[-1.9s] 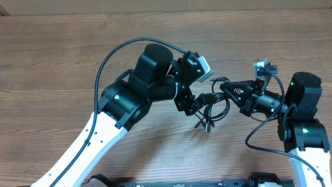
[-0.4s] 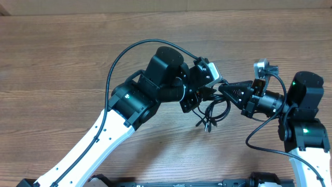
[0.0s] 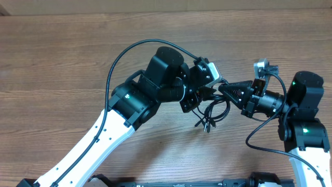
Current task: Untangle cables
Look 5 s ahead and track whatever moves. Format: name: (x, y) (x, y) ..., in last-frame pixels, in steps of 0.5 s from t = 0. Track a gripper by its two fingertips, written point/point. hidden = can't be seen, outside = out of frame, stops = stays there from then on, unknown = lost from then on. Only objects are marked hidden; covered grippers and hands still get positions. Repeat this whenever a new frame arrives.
black tangled cable bundle: (213, 105) (211, 104) (212, 105) (210, 104) (208, 101) (207, 102) (207, 101) (207, 101) (208, 102) (205, 104) (204, 109)
robot's left gripper: (213, 86)/(215, 91) (214, 88)/(214, 88) (217, 88)/(217, 88) (217, 92)/(217, 92) (206, 80)/(206, 80) (207, 81)/(207, 81) (212, 80)/(212, 80) (217, 72)/(219, 77) (215, 81)/(215, 81) (207, 83)/(207, 83) (197, 77)/(197, 77)
robot's right gripper: (220, 87)/(220, 87) (220, 88)/(220, 88) (220, 87)/(220, 87) (220, 88)/(220, 87) (217, 96)/(217, 96) (216, 99)/(216, 99) (216, 100)/(216, 100) (217, 98)/(217, 98) (217, 100)/(217, 99) (216, 102)/(216, 102) (217, 110)/(217, 110)

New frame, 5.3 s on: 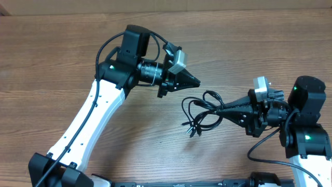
black tangled cable bundle: (204, 112) (204, 112) (204, 112) (205, 115) (205, 117) (207, 118) (212, 114) (217, 111) (219, 109) (217, 109) (215, 105)
robot's left gripper: (199, 84)/(199, 84) (196, 83)/(196, 84) (206, 84)/(206, 84) (214, 93)/(213, 93) (218, 99)/(218, 100) (218, 100)/(218, 100) (217, 100)/(217, 100) (219, 97)/(219, 98) (216, 94)/(216, 94) (218, 95)/(218, 95) (215, 88)/(215, 88)
robot's right gripper: (217, 110)/(217, 110) (217, 109)/(217, 109) (217, 109)/(217, 109) (216, 105)/(216, 105) (216, 105)/(216, 105) (217, 99)/(217, 99) (223, 89)/(223, 89) (229, 85)/(229, 85) (233, 84)/(233, 84) (232, 87)/(232, 87) (231, 87)/(231, 87)

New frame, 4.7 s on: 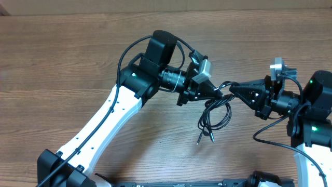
black tangled cable bundle: (216, 110) (215, 104) (216, 104) (216, 104) (215, 104) (215, 105) (216, 106) (217, 106) (218, 105) (219, 104) (220, 101)
robot's left gripper: (221, 97)/(221, 97) (207, 82)/(207, 82) (210, 86)/(210, 86) (211, 86)/(211, 86) (211, 84)/(211, 84) (211, 82)/(211, 82) (212, 84)/(212, 84) (217, 88)/(217, 88) (224, 95)/(224, 96) (225, 91)/(225, 91) (195, 70)/(195, 70)

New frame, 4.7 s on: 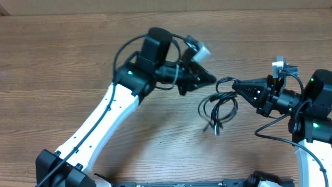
black tangled cable bundle: (219, 103) (220, 99) (220, 99) (220, 98) (220, 99) (220, 101) (219, 100) (224, 100) (233, 102) (221, 107) (210, 111)
robot's left gripper: (213, 79)/(213, 79) (200, 69)/(200, 69) (218, 69)/(223, 72) (222, 72)/(229, 80) (226, 78)/(228, 80) (227, 81)/(227, 81) (233, 84)/(233, 84) (238, 84)/(238, 84) (240, 89)/(240, 89) (225, 83)/(226, 83) (221, 84)/(221, 84)
robot's right gripper: (234, 84)/(234, 84) (236, 81)/(236, 81) (237, 80)/(237, 80) (236, 81)/(236, 81) (236, 82)/(236, 82) (236, 81)/(236, 81) (238, 79)/(238, 79) (237, 81)/(237, 79) (235, 83)/(239, 76) stops

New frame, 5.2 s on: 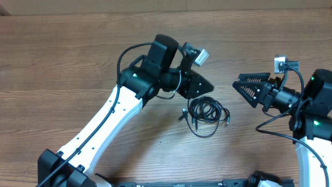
black tangled cable bundle: (205, 113) (205, 113) (205, 113) (205, 113) (205, 113) (205, 113) (205, 113) (203, 111) (196, 100) (200, 91) (202, 91)
robot's left gripper: (210, 87)/(213, 89) (194, 82)/(209, 90) (187, 80)/(208, 90) (179, 80)/(202, 90) (178, 80)/(201, 89) (178, 80)/(201, 89) (178, 80)/(201, 89) (178, 80)/(201, 89) (176, 84)/(199, 93) (175, 85)/(198, 93) (170, 85)/(194, 94)
robot's right gripper: (234, 84)/(239, 77) (234, 91)/(245, 96) (218, 105)/(230, 114) (218, 107)/(231, 121) (217, 109)/(228, 125) (217, 113)/(227, 129) (217, 115)/(223, 126) (220, 117)/(220, 117) (201, 84)/(201, 84) stops

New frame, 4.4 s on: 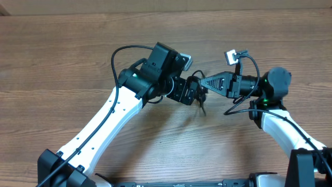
black tangled cable bundle: (200, 90) (201, 91) (203, 92) (205, 91) (207, 85) (207, 82) (202, 82) (195, 79) (187, 76) (182, 77) (180, 83)
robot's left gripper: (175, 85)/(199, 93) (172, 85)/(196, 94) (164, 83)/(189, 89) (183, 86)/(199, 97) (201, 78)/(211, 99) (202, 73)/(212, 95) (209, 79)/(214, 90) (212, 82)/(212, 82) (201, 65)/(201, 66) (191, 62)/(191, 63) (168, 73)/(170, 74)
robot's right gripper: (201, 81)/(201, 81) (202, 84)/(202, 84) (209, 80)/(209, 80) (214, 59)/(214, 59) (216, 56)/(216, 56) (218, 55)/(218, 55) (212, 58)/(212, 58) (220, 54)/(216, 59) (219, 63)/(216, 72) (216, 72)/(214, 77) (215, 75)/(213, 82)

